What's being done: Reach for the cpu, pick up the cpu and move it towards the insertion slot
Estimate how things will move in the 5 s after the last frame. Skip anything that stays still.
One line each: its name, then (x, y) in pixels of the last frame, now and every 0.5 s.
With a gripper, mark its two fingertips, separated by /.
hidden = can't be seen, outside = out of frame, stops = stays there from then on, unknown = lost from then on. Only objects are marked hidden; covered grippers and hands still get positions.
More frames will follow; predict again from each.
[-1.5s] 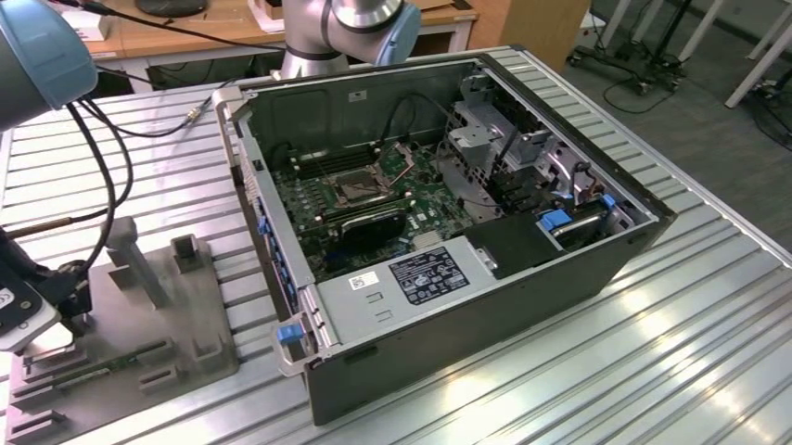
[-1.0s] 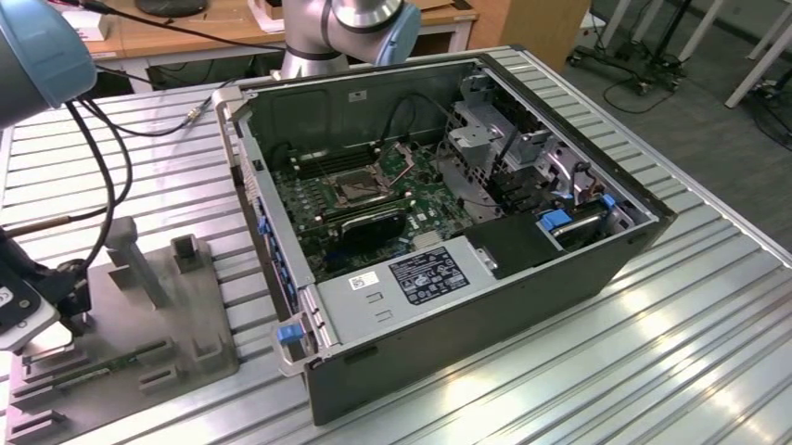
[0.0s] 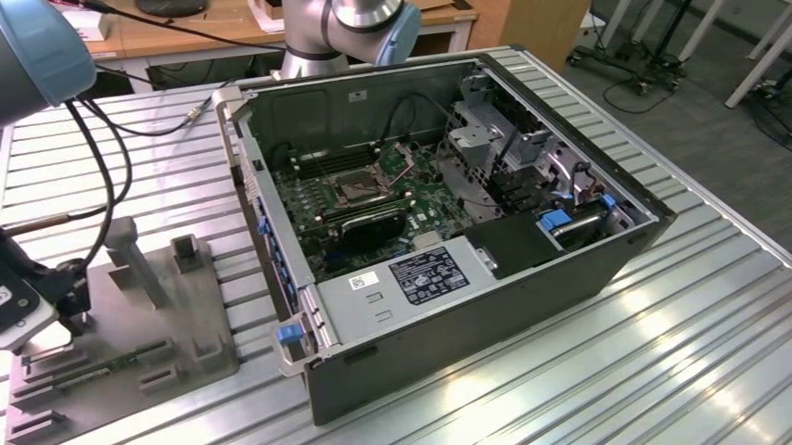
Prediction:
square silver CPU: (48, 345) (46, 343) (45, 341) (43, 340) (42, 338) (40, 336) (38, 335) (38, 335) (38, 335) (36, 333) (34, 331)
gripper: (79, 329)/(30, 344) (77, 327)/(28, 343) (76, 326)/(26, 341) (75, 325)/(25, 340) (73, 323)/(23, 339) (72, 322)/(22, 338) (70, 321)/(20, 336) (70, 320)/(19, 336) stops

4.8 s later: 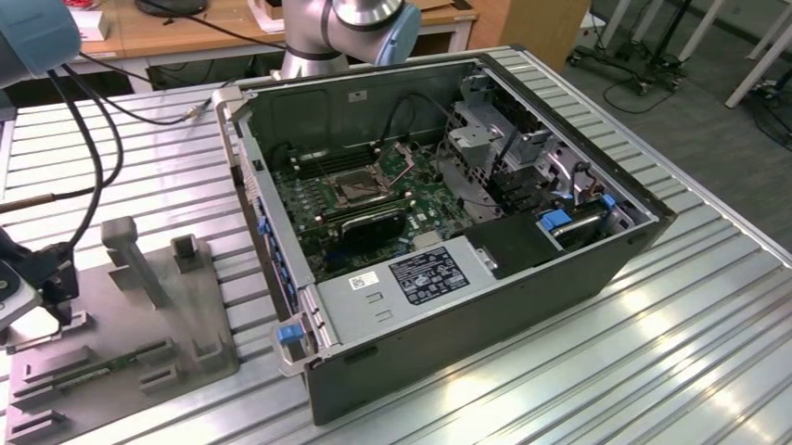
square silver CPU: (35, 331) (32, 330) (30, 328) (26, 325) (25, 324) (25, 324) (23, 323) (22, 322) (19, 320) stops
gripper: (67, 317)/(16, 333) (65, 315)/(13, 331) (63, 313)/(11, 329) (59, 310)/(6, 326) (58, 308)/(4, 324) (57, 308)/(4, 324) (57, 308)/(3, 324) (55, 306)/(1, 322) (54, 304)/outside stops

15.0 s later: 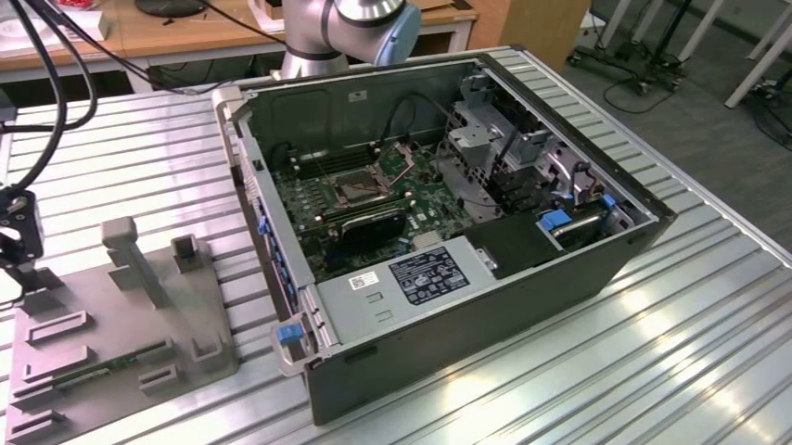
gripper: (33, 283)/outside (31, 281)/outside (29, 279)/outside (27, 277)/outside (25, 275)/outside (23, 273)/outside (20, 271)/outside (18, 268)/outside (16, 266)/outside stops

